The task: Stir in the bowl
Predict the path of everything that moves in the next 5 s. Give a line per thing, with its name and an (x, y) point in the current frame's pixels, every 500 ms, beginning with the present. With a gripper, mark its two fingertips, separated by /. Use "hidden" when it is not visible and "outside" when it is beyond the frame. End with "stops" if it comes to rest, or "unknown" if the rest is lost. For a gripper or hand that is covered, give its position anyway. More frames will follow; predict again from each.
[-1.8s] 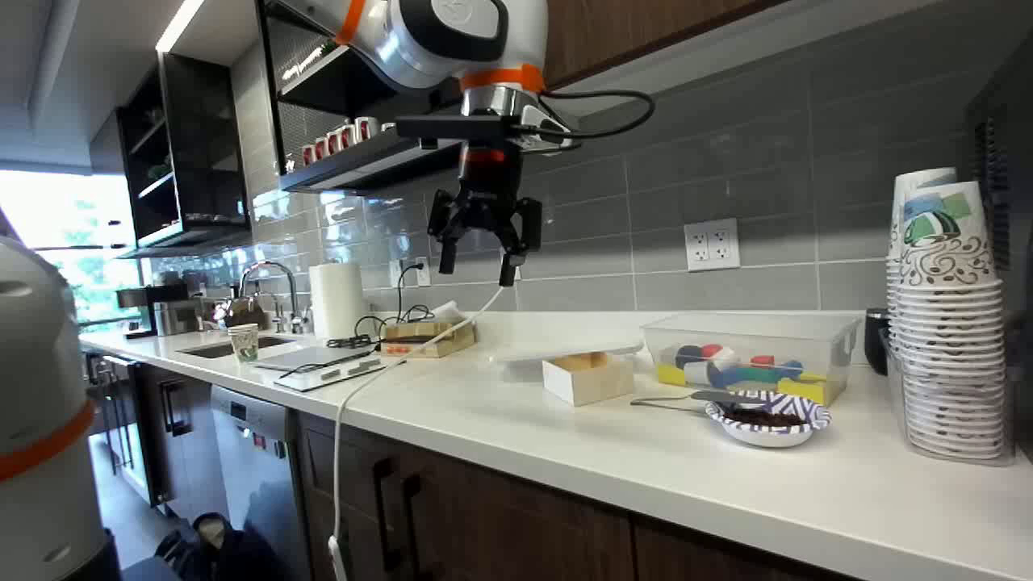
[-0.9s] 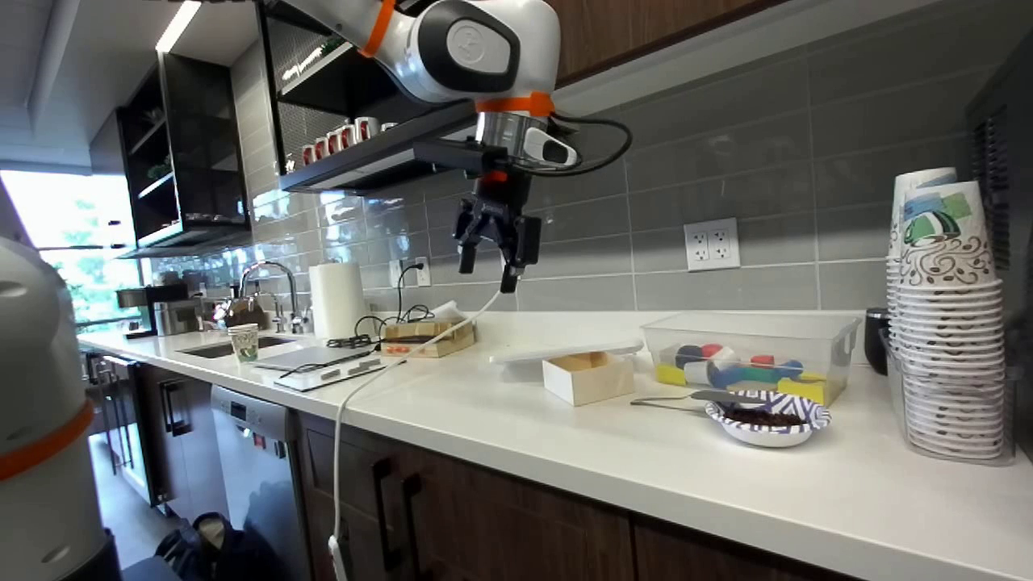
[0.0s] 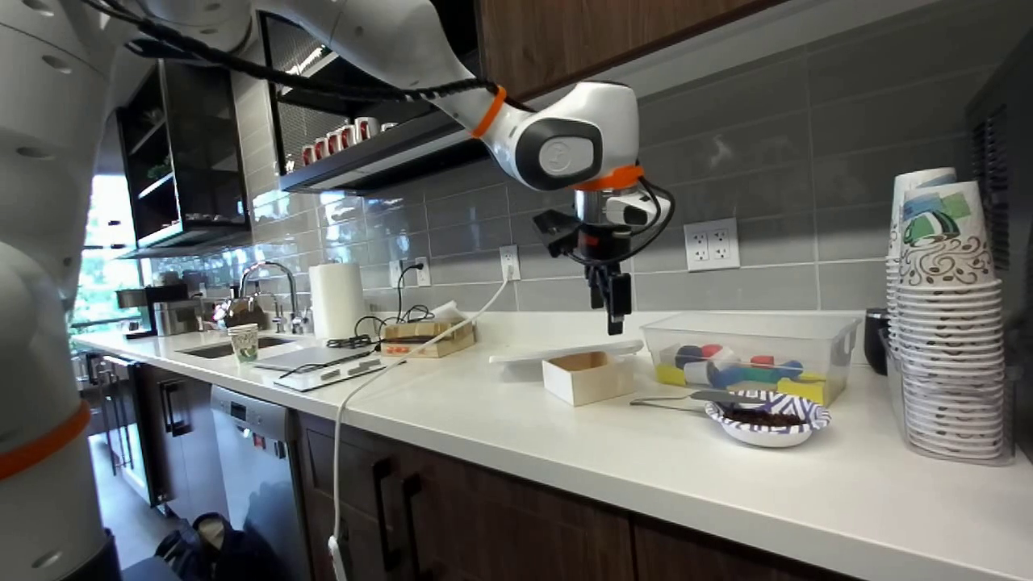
dark slotted spatula: (704, 399) (704, 399) (704, 399) (704, 399) (704, 399) (704, 399) (712, 389) (723, 363) (717, 348) (695, 357) (698, 371)
gripper: (615, 334)/(597, 310) (644, 360)/(643, 334) (652, 391)/(668, 366) (640, 404)/(663, 384) (647, 411)/(662, 401) (655, 411)/(658, 409) (662, 403)/(666, 400) (674, 358)/(677, 355) (667, 338)/(670, 334) (648, 342)/(651, 338) (650, 351)/(654, 348)

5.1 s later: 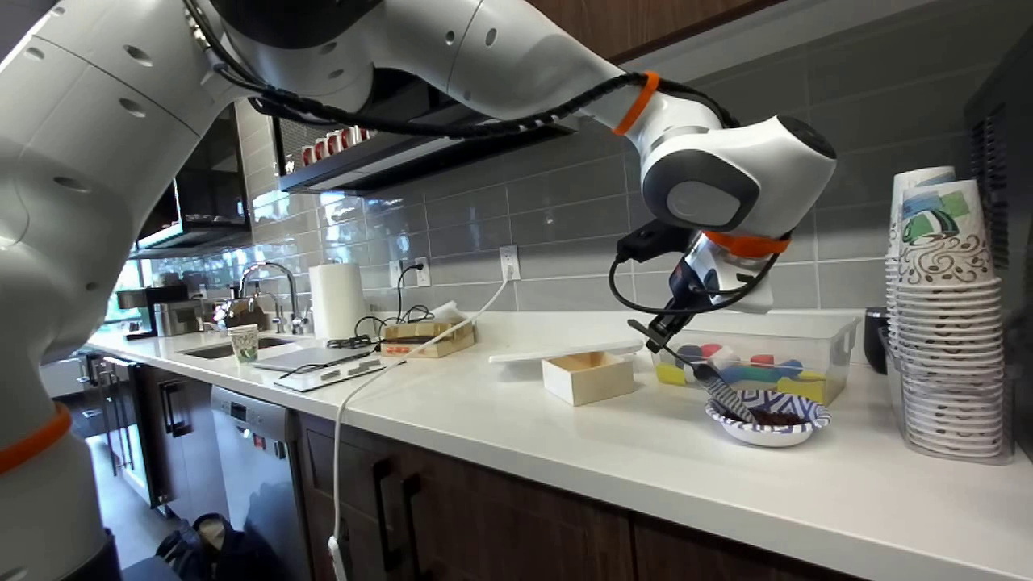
dark slotted spatula: (699, 373) (709, 374) (719, 365) (718, 368) (724, 374) (743, 377) (757, 379) (730, 374) (720, 374) (733, 383) (751, 385)
blue patterned paper bowl with dark contents: (768, 420) (768, 420) (768, 420) (768, 420) (773, 421) (782, 423) (788, 424) (781, 421) (786, 424) (795, 428) (796, 428)
gripper: (651, 352)/(655, 348) (665, 354)/(669, 351) (679, 342)/(683, 338) (672, 342)/(676, 339) (662, 346)/(666, 343) (672, 348)/(676, 345) (716, 355)/(721, 351) (693, 348)/(697, 345) (660, 350)/(664, 347) (691, 364)/(696, 361) (705, 367)/(709, 364)

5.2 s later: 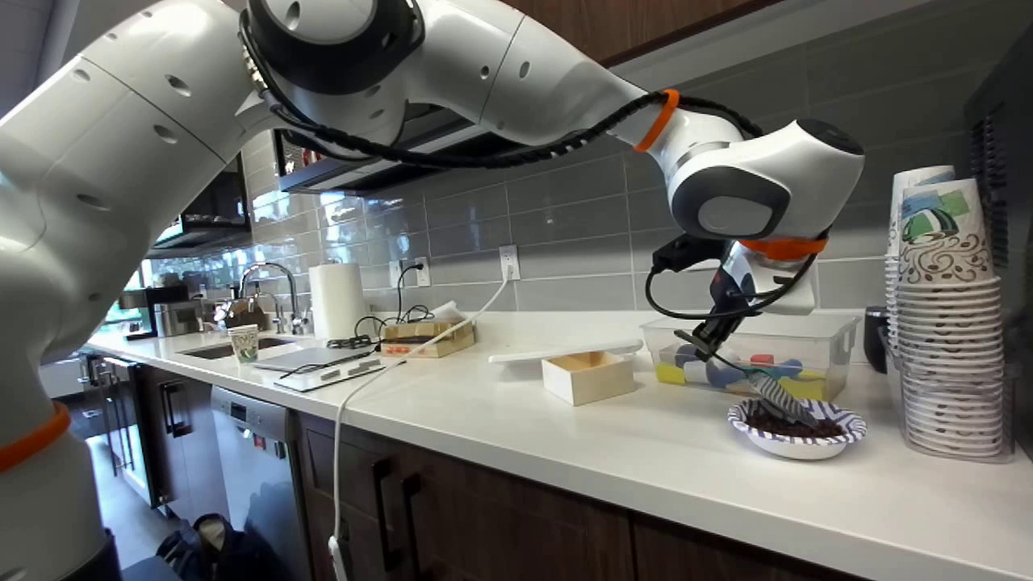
dark slotted spatula: (754, 381) (717, 376) (721, 382) (745, 390) (755, 389) (721, 389) (730, 394) (752, 393) (758, 397) (760, 406) (765, 410)
gripper: (701, 361)/(705, 357) (667, 357)/(671, 354) (673, 363)/(678, 361) (701, 375)/(705, 372) (706, 374)/(710, 370) (667, 375)/(671, 371) (677, 379)/(681, 376) (711, 379)/(716, 375) (706, 377)/(710, 373) (710, 395)/(714, 392) (703, 414)/(715, 403)

